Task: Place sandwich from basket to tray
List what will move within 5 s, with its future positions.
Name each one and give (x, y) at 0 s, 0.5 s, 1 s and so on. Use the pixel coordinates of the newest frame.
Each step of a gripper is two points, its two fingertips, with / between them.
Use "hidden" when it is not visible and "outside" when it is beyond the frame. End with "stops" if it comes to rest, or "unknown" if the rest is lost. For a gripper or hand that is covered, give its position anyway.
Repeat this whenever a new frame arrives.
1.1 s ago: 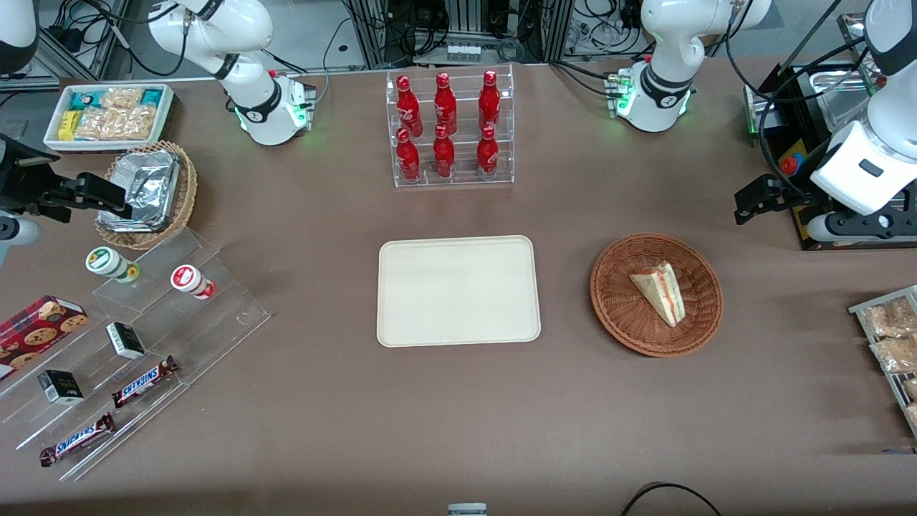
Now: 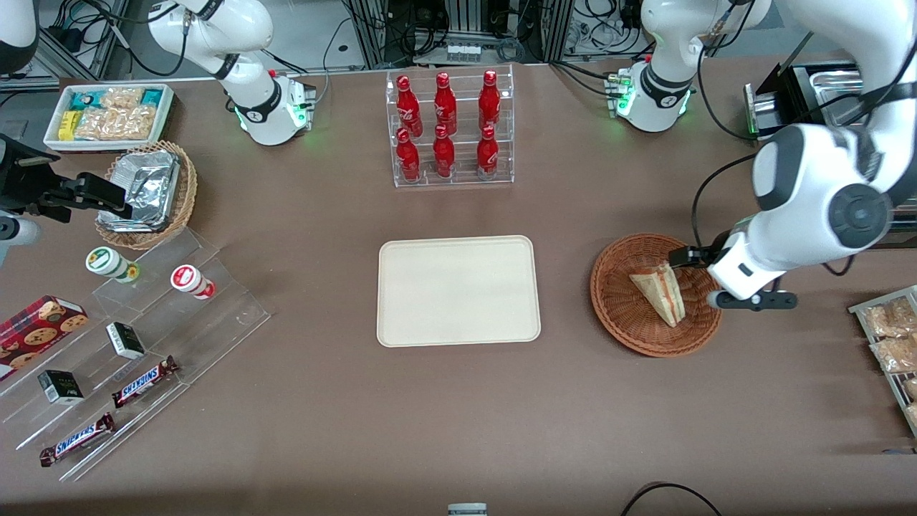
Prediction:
triangular sandwich: (661, 292) (661, 292) (661, 292) (661, 292) (661, 292) (663, 293) (664, 294) (615, 292) (517, 297) (498, 297) (478, 297)
gripper: (675, 264)/(720, 264) (656, 282)/(694, 273) (651, 298)/(679, 274) (655, 289)/(684, 265) (649, 288)/(677, 264) (650, 288)/(666, 272) (666, 283)/(673, 277) (611, 280)/(618, 275) (513, 276)/(520, 273) (461, 273)/(468, 272) (454, 280)/(461, 279)

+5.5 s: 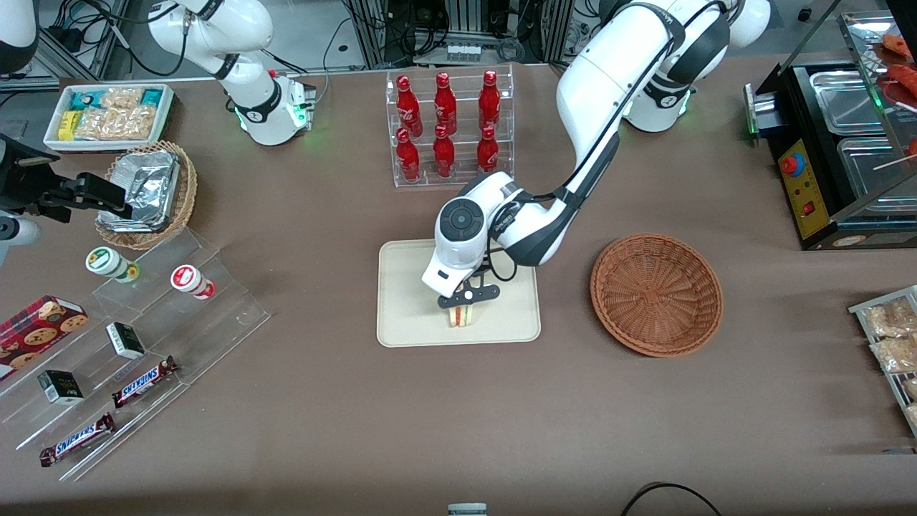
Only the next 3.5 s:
gripper: (456, 281)/(463, 280) (445, 285)/(476, 279) (437, 273)/(480, 265) (480, 275)/(525, 260) (566, 293)/(614, 278) (657, 276)/(711, 268) (738, 223)/(796, 227) (787, 187)/(846, 190)

